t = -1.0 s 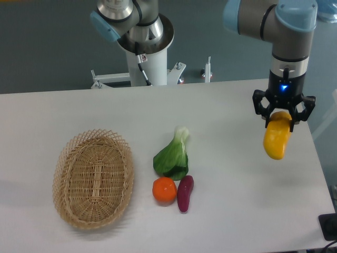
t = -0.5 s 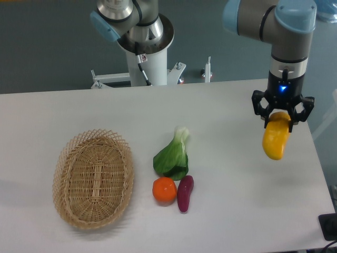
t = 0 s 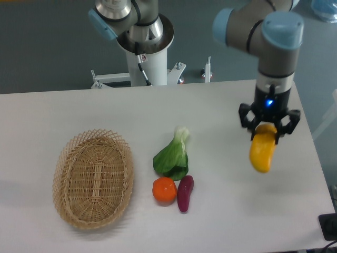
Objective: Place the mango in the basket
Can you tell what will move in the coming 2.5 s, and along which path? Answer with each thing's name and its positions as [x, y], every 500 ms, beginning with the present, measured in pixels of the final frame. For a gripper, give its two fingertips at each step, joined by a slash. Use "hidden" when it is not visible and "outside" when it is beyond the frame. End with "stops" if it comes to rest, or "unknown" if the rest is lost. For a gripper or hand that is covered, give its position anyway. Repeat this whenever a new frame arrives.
yellow mango: [263, 148] [208, 172] [146, 177] [115, 175] [107, 175] [99, 174]
gripper: [273, 143]/[255, 140] [227, 166]/[209, 165] [152, 170]/[136, 168] [119, 165]/[103, 162] [112, 168]/[96, 163] [116, 170]/[89, 161]

